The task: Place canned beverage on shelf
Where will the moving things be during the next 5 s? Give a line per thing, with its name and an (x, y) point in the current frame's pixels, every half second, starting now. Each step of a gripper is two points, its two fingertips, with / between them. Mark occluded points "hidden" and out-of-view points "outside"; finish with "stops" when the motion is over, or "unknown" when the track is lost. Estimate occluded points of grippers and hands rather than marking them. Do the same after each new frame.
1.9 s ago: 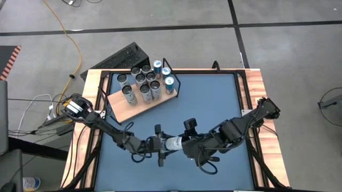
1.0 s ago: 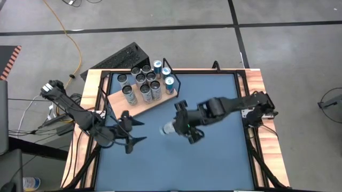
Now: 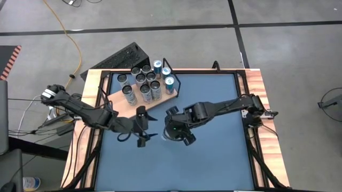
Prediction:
silver beverage can with black top: (169, 133) (170, 134) (170, 134) (170, 134) (173, 132) (167, 134) (159, 131) (159, 133) stops
robot's left gripper: (158, 121)/(158, 134) (170, 127)/(169, 139) (174, 127)/(173, 139) (176, 130)/(175, 139) (177, 130)/(177, 140) (174, 130)/(173, 141) (165, 126)/(165, 137) (165, 128)/(164, 139) (165, 128)/(165, 139) (165, 128)/(165, 139) (164, 129)/(162, 144)
robot's right gripper: (175, 133)/(171, 125) (176, 135)/(171, 127) (174, 135)/(170, 127) (174, 136)/(169, 127) (182, 131)/(178, 120) (202, 134)/(200, 120) (191, 140)/(189, 126) (173, 142)/(171, 129) (163, 147)/(161, 131) (159, 142)/(158, 131) (160, 141)/(159, 133)

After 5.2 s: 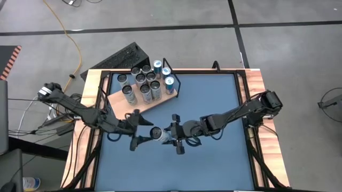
robot's left gripper: (155, 125)/(155, 138) (153, 129)/(152, 143) (156, 128)/(156, 142) (156, 129)/(156, 141) (157, 132)/(156, 145) (159, 134)/(158, 146) (160, 132)/(159, 145) (161, 130)/(160, 143) stops

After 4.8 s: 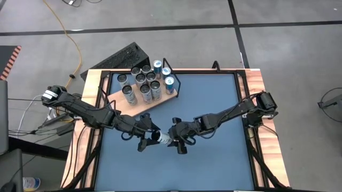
silver beverage can with black top: (163, 138) (163, 138) (164, 138) (164, 137) (163, 137) (162, 136) (163, 137) (160, 134) (151, 124) (138, 111) (134, 105)
robot's left gripper: (161, 130)/(160, 142) (160, 130)/(159, 142) (161, 132)/(160, 143) (162, 129)/(161, 142) (160, 128)/(160, 140) (160, 130)/(160, 139) (159, 130)/(160, 139) (156, 129)/(157, 138) (147, 117)/(149, 127) (133, 105)/(135, 114) (132, 99)/(134, 108)
robot's right gripper: (168, 145)/(167, 137) (168, 145)/(167, 137) (167, 146)/(166, 136) (168, 146)/(167, 136) (168, 145)/(167, 135) (168, 145)/(168, 135) (170, 149)/(168, 137) (178, 149)/(176, 137) (188, 151)/(186, 138) stops

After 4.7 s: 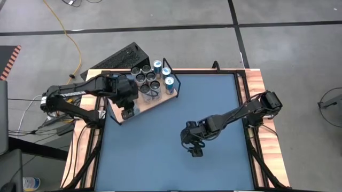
robot's left gripper: (130, 102)/(133, 111) (134, 100)/(136, 108) (133, 100)/(136, 108) (132, 98)/(135, 106) (132, 98)/(135, 106) (132, 97)/(135, 106) (131, 93)/(134, 102) (132, 90)/(135, 100) (131, 87)/(135, 97) (139, 100)/(141, 114) (130, 125)/(124, 143)
robot's right gripper: (188, 151)/(186, 138) (188, 151)/(186, 139) (188, 152)/(186, 139) (188, 152)/(186, 139) (188, 152)/(186, 139) (188, 152)/(186, 139) (187, 152)/(185, 139) (187, 152)/(185, 139) (188, 153)/(186, 140) (173, 156)/(170, 142) (207, 129)/(200, 110)

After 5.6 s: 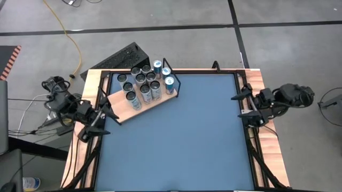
robot's left gripper: (120, 119)/(112, 133) (121, 116)/(114, 127) (126, 127)/(118, 137) (125, 138)/(116, 148) (127, 138)/(118, 149) stops
robot's right gripper: (237, 115)/(230, 100) (235, 113)/(230, 99) (223, 118)/(220, 105) (222, 131)/(217, 117) (219, 130)/(215, 117) stops

